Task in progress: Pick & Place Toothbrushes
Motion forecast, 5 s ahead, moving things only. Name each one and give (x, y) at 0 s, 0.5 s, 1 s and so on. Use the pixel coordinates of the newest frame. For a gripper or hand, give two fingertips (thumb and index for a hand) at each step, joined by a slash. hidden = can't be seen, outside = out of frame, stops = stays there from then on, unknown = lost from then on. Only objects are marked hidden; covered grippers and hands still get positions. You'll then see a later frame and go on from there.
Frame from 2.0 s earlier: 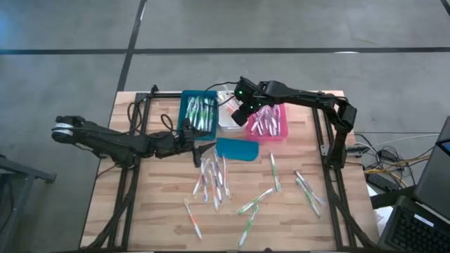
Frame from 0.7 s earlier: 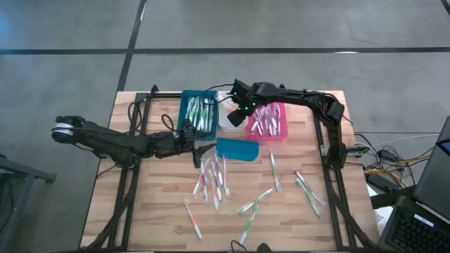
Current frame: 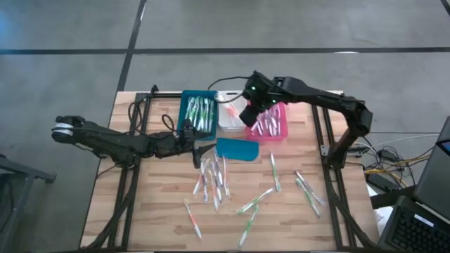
wrapped purple toothbrush: (205, 181) (205, 181) (205, 181) (205, 181) (205, 181) (205, 181) (205, 181) (204, 182) (204, 183) (204, 183) (206, 166)
robot's left gripper: (213, 134)/(216, 144) (213, 135)/(216, 144) (214, 138)/(216, 148) (205, 173)/(201, 182) (200, 164)/(196, 171) (198, 157)/(193, 161) (207, 163)/(200, 166) (205, 165)/(200, 166) (203, 167)/(202, 167) (205, 169)/(204, 169) (216, 166)/(216, 167)
robot's right gripper: (244, 114)/(246, 112) (254, 128)/(254, 128) (261, 150)/(261, 149) (265, 155)/(265, 155) (263, 154)/(263, 154) (260, 153)/(260, 153) (261, 153)/(261, 153) (260, 154)/(261, 153) (260, 154)/(260, 153) (261, 154)/(261, 153) (251, 155)/(251, 154)

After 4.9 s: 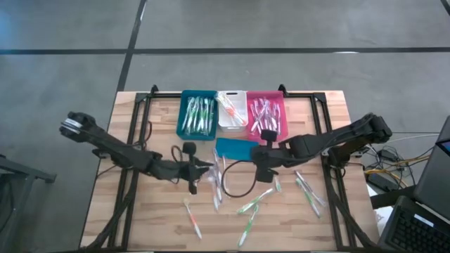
wrapped purple toothbrush: (206, 168) (204, 156) (215, 154) (228, 156) (230, 155) (230, 156) (230, 156) (231, 155) (231, 154) (233, 152) (232, 150)
robot's left gripper: (214, 165)/(214, 166) (217, 155)/(217, 157) (224, 155)/(224, 157) (239, 159)/(239, 160) (240, 159)/(240, 161) (240, 160)/(240, 162) (239, 160)/(239, 162) (240, 158)/(239, 160) (240, 155)/(240, 157) stops
robot's right gripper: (254, 155)/(254, 155) (239, 158)/(239, 158) (244, 162)/(244, 162) (257, 161)/(257, 161) (252, 166)/(252, 160) (246, 168)/(246, 159) (234, 163)/(235, 154) (234, 161)/(235, 156) (234, 157)/(234, 154) stops

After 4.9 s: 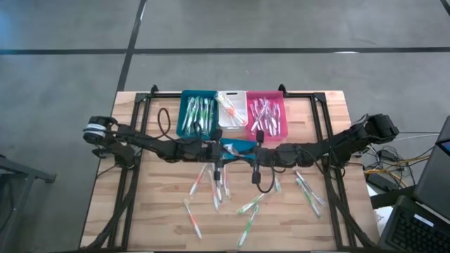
wrapped purple toothbrush: (232, 150) (233, 150) (248, 132) (257, 109) (260, 105) (258, 110) stops
robot's right gripper: (234, 154)/(234, 154) (237, 154)/(237, 154) (249, 140)/(250, 140) (261, 117)/(261, 117) (267, 113)/(267, 112) (264, 119)/(264, 119) (262, 118)/(266, 115) (260, 121)/(264, 117) (258, 127)/(259, 124) (257, 129)/(257, 128) (253, 134)/(253, 133)

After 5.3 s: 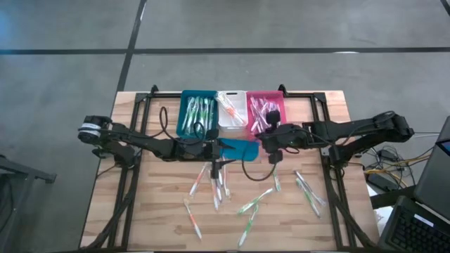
robot's left gripper: (235, 148)/(236, 159) (235, 148)/(236, 159) (235, 148)/(236, 160) (219, 157)/(217, 168) (201, 187)/(194, 196) (200, 209)/(192, 217) (199, 220)/(191, 228) (197, 221)/(191, 227) (191, 220)/(190, 221) (197, 191)/(196, 191) (211, 160)/(210, 160)
robot's right gripper: (255, 135)/(255, 135) (262, 145)/(262, 145) (269, 158)/(269, 158) (273, 160)/(273, 160) (273, 160)/(273, 160) stops

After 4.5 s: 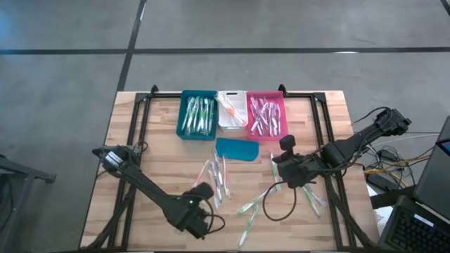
wrapped orange toothbrush: hidden hidden (230, 137) (228, 117) (227, 108) (227, 105) (228, 106) hidden hidden hidden hidden
human hand: outside outside outside outside outside (211, 252)/(221, 249) (216, 252)/(227, 249) (219, 252)/(229, 248) (220, 252)/(230, 248) (223, 252)/(233, 249) (225, 252)/(236, 250)
robot's left gripper: (197, 191)/(196, 191) (211, 160)/(210, 160) (230, 134)/(229, 135) (228, 119)/(228, 120) (231, 112)/(230, 112) (231, 110)/(230, 111) (234, 115)/(233, 116) (237, 114)/(236, 115) (236, 112)/(236, 112) (239, 113)/(237, 114) (238, 106)/(233, 111)
robot's right gripper: (273, 159)/(273, 159) (275, 157)/(275, 157) (276, 155)/(276, 155) (279, 148)/(279, 147) (284, 138)/(284, 138) (280, 129)/(280, 129) (281, 127)/(281, 127) (281, 130)/(281, 129) stops

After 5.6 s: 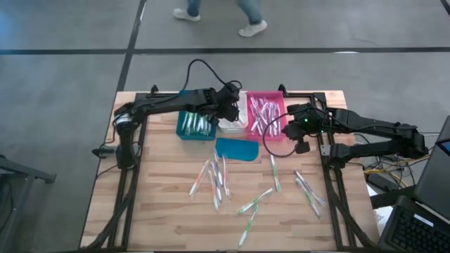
robot's left gripper: (230, 101)/(226, 107) (224, 108)/(221, 116) (212, 124)/(210, 133) (205, 145)/(204, 153) (215, 161)/(212, 169) (219, 164)/(216, 172) stops
robot's right gripper: (282, 132)/(282, 132) (281, 132)/(281, 132) (278, 130)/(278, 130) (273, 133)/(273, 133) (267, 144)/(267, 144) (273, 149)/(273, 149) (277, 154)/(275, 152) (279, 161)/(273, 160) (278, 166)/(273, 165) (278, 167)/(277, 167) (276, 168)/(275, 168)

